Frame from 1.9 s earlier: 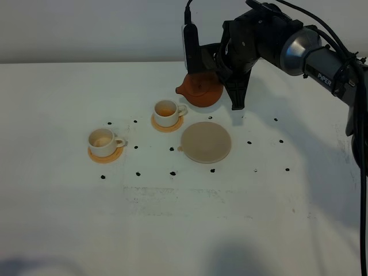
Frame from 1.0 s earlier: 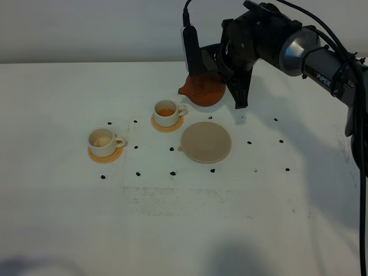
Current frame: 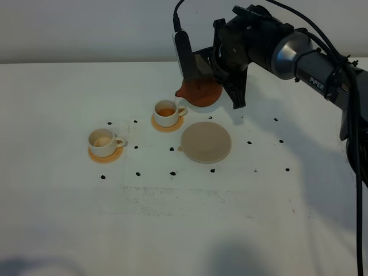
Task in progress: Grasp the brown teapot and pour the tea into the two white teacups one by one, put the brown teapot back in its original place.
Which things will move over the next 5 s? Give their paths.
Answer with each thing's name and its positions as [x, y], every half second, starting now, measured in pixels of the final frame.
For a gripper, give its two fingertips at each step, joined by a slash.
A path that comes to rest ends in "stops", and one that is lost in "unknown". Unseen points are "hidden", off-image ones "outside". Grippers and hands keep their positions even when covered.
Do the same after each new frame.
black robot gripper: [225, 87]/[224, 82] [226, 86]/[225, 80] [227, 85]/[226, 80] [228, 84]/[227, 79] [228, 84]/[227, 78] [228, 83]/[226, 77] [225, 83]/[224, 78] [224, 83]/[223, 78] [222, 84]/[221, 78] [219, 85]/[218, 79] [219, 84]/[218, 78]

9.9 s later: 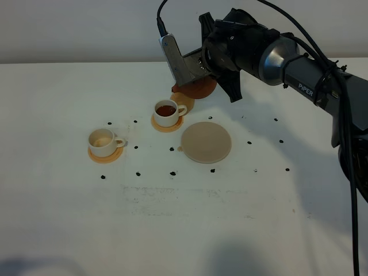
brown teapot: [197, 82] [197, 81] [195, 82] [191, 85] [199, 79] [206, 73] [207, 76] [213, 76] [210, 76] [206, 77] [205, 83]
black robot gripper: [220, 78]/[219, 72] [220, 77]/[219, 71] [218, 79]/[217, 74] [215, 84]/[214, 78] [223, 81]/[222, 75] [231, 79]/[231, 72] [232, 83]/[232, 77] [236, 83]/[236, 77] [234, 84]/[234, 77] [229, 85]/[229, 79] [228, 91]/[228, 85]

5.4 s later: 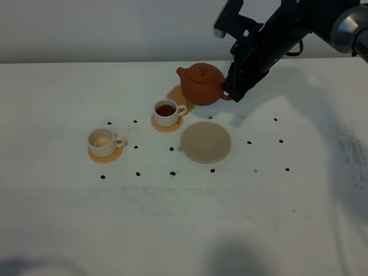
brown teapot: [203, 85] [151, 103] [126, 104] [123, 97] [128, 99] [150, 107] [191, 93] [216, 86] [215, 90] [216, 90] [213, 82]
black robot gripper: [226, 93]/[226, 86] [176, 111]/[176, 104] [152, 113]/[152, 106] [148, 107]/[148, 100] [153, 107]/[153, 101] [173, 113]/[173, 107] [213, 99]/[213, 93] [238, 92]/[238, 87] [236, 97]/[236, 91] [237, 97]/[237, 91] [235, 90]/[235, 83]

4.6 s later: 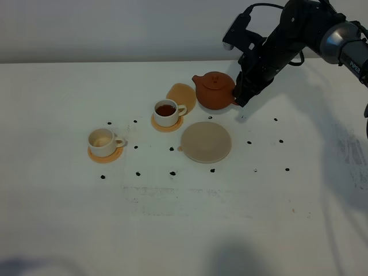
brown teapot: [215, 90] [211, 80] [173, 102] [147, 118] [143, 109] [139, 112] [135, 117] [135, 117] [136, 117] [136, 112] [137, 107]
black robot gripper: [236, 98]/[236, 92] [233, 88]/[233, 81] [197, 108]/[197, 101] [172, 123]/[172, 116] [168, 115]/[168, 109] [164, 117]/[163, 110] [160, 120]/[159, 114] [160, 119]/[159, 113] [160, 118]/[159, 111] [161, 112]/[160, 106] [161, 106]/[160, 100]

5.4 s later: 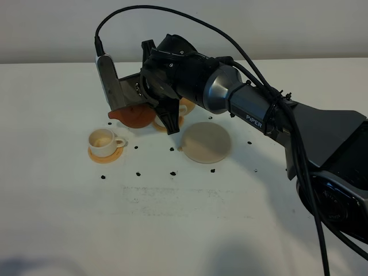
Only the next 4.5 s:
brown teapot: [136, 109] [135, 111] [134, 110] [132, 110] [134, 111] [135, 117] [132, 115] [129, 116] [126, 116] [125, 110]
black robot gripper: [160, 106]/[159, 100] [159, 109]/[157, 102] [158, 106]/[156, 99] [156, 105]/[154, 98] [158, 106]/[156, 100] [158, 111]/[157, 105] [155, 110]/[153, 103] [152, 109]/[149, 103] [148, 108]/[146, 102] [146, 104]/[143, 98]

